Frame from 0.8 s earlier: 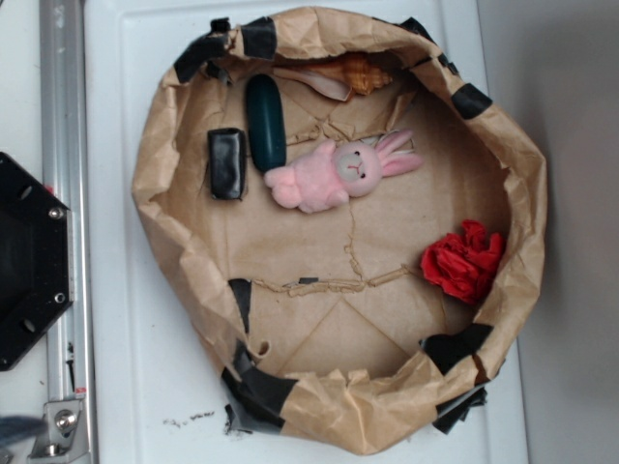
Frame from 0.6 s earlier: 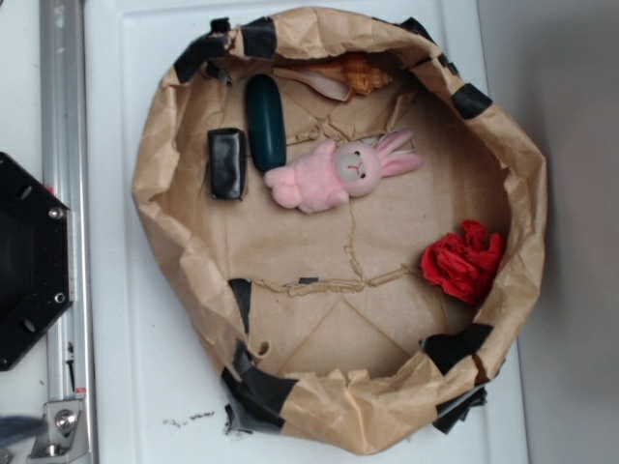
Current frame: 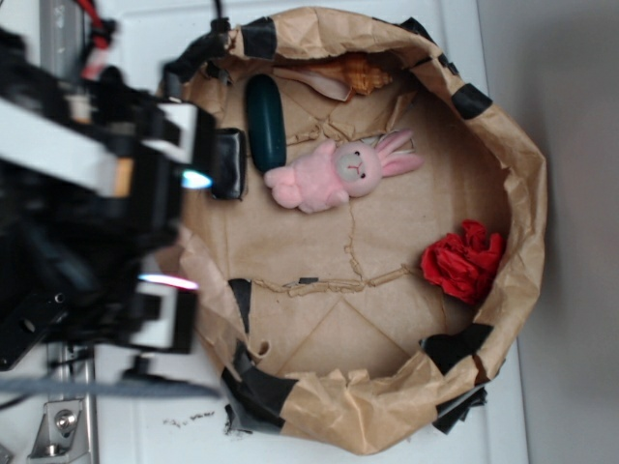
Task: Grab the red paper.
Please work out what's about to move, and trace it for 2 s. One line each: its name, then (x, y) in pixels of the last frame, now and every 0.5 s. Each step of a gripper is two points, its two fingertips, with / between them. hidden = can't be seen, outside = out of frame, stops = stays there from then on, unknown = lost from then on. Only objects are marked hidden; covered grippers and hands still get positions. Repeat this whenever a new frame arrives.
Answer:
brown paper bag with black tape: (340, 230) (340, 230) (344, 230) (351, 231) (354, 232)
black robot gripper: (209, 180)/(197, 285) (326, 171)/(310, 265) (422, 185)/(404, 268) (472, 225)/(459, 297) (470, 234)/(460, 296)

